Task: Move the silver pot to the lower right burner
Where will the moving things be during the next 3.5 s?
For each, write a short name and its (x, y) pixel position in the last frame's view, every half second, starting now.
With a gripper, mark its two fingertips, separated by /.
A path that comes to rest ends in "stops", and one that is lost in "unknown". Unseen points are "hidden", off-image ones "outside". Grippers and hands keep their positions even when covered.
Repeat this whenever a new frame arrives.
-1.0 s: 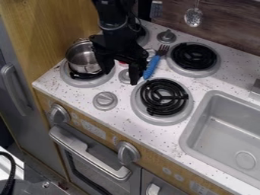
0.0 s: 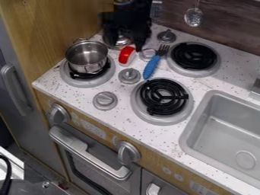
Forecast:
silver pot: (87, 57) (87, 56) (90, 55) (89, 55) (88, 53) (102, 61) (131, 77) (156, 91)
black robot gripper: (113, 45)/(139, 51) (104, 48)/(129, 51) (104, 58)/(126, 64) (101, 58)/(118, 62) (103, 57)/(112, 60) (119, 65)/(126, 69) (148, 85)/(155, 90) (173, 102)/(179, 107)

